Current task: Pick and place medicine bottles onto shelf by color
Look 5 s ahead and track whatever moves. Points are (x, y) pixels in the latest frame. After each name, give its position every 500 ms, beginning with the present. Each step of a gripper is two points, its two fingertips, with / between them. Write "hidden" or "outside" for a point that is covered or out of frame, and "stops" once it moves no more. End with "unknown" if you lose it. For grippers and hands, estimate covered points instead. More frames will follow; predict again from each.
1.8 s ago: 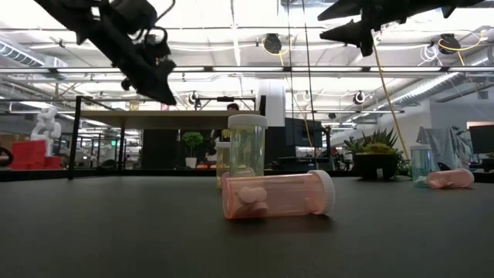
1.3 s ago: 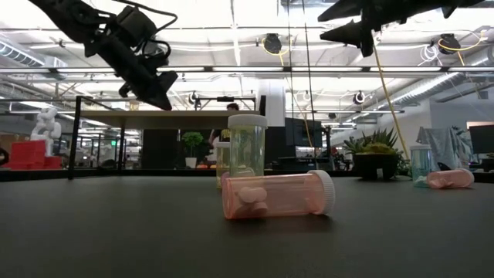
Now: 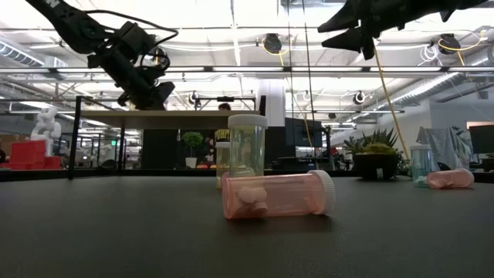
left gripper: (164, 113)/(153, 112) (161, 107)/(151, 106) (143, 67)/(145, 59) outside outside outside outside outside outside outside outside
right gripper: (321, 45)/(317, 30) (321, 44)/(317, 29) (320, 41)/(318, 25) (307, 27)/(311, 12) (294, 14)/(303, 0) outside (268, 1)/(278, 0) stops

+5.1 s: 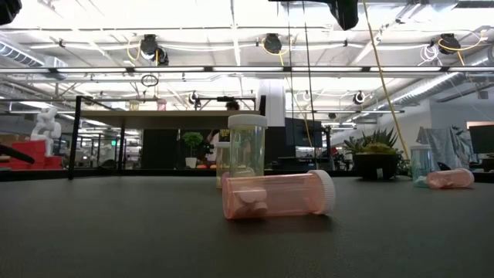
blue pill bottle: hidden hidden hidden hidden hidden hidden hidden (57, 68) (162, 76) (193, 90) (192, 96)
left gripper: outside outside outside outside outside outside outside (57, 60)/(61, 57) (161, 68)/(166, 65) (193, 84)/(197, 81) (194, 94)/(194, 92)
right gripper: (269, 0)/(278, 0) outside outside outside outside outside outside (282, 6)/(291, 0) (286, 27)/(291, 13) (292, 48)/(288, 35) (294, 51)/(290, 39)

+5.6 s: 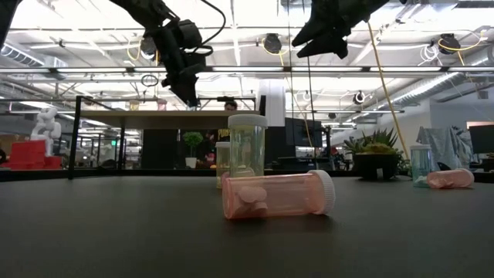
left gripper: (195, 107)/(190, 104) (197, 107)/(186, 105) (194, 64)/(193, 59) (193, 36)/(198, 29) outside outside outside (212, 4)/(193, 0) (214, 45)/(205, 20) (231, 77)/(235, 44) (192, 114)/(201, 90)
right gripper: (297, 56)/(292, 44) (297, 56)/(292, 44) (295, 52)/(290, 39) (295, 50)/(292, 36) (298, 43)/(296, 28) (306, 21)/(302, 2) (359, 39)/(355, 14) (377, 33)/(372, 8) (384, 46)/(378, 17) (383, 54)/(377, 22) (377, 57)/(370, 26)

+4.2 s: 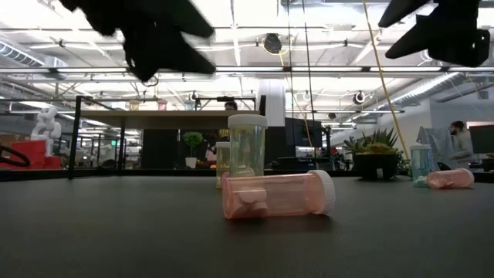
left gripper: (215, 72)/(214, 33) (242, 81)/(250, 51) (138, 145)/(144, 125) (55, 150)/(61, 134) (75, 134)/(82, 128) (126, 103)/(126, 86) (178, 69)/(170, 35) (219, 51)/(208, 5) (228, 49)/(213, 2) (223, 90)/(234, 62) (238, 65)/(239, 40)
right gripper: (386, 56)/(379, 25) (381, 53)/(376, 20) (373, 62)/(365, 34) (366, 64)/(357, 38) (370, 70)/(360, 46) (392, 76)/(382, 52) (418, 82)/(407, 57) (430, 86)/(418, 61) (430, 88)/(419, 63) (430, 88)/(419, 63) (438, 89)/(425, 68)

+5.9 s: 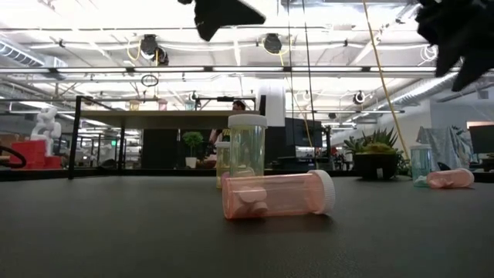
salmon-orange pill bottle: (279, 195) (279, 195) (279, 195) (283, 174) (290, 140) (286, 100) (279, 58) (273, 22) (269, 32) (268, 28) (256, 13)
left gripper: (266, 20)/(247, 0) outside outside outside outside outside outside (266, 18)/(252, 4) (274, 12)/(251, 0) (275, 14)/(253, 0) (272, 19)/(254, 0)
right gripper: (453, 90)/(437, 76) (387, 126)/(398, 126) (321, 162)/(358, 176) (302, 162)/(338, 178) (313, 138)/(330, 148) (305, 95)/(316, 105) (292, 48)/(301, 58) (283, 9)/(289, 19) (279, 19)/(283, 29) (277, 15)/(282, 25) (266, 4)/(270, 10)

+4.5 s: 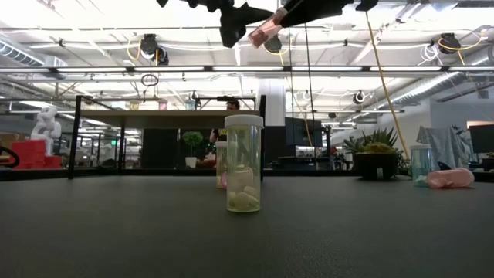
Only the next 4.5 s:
salmon-orange pill bottle: (268, 28) (256, 13) (249, 6) hidden hidden hidden hidden hidden hidden hidden
left gripper: (275, 14)/(253, 0) (272, 19)/(254, 0) (272, 11)/(258, 0) (266, 2)/(259, 0) outside outside outside outside outside outside
right gripper: (277, 15)/(282, 25) (266, 4)/(270, 10) (261, 0)/(266, 3) outside outside outside outside outside (264, 9)/(263, 1) (264, 10)/(263, 2)

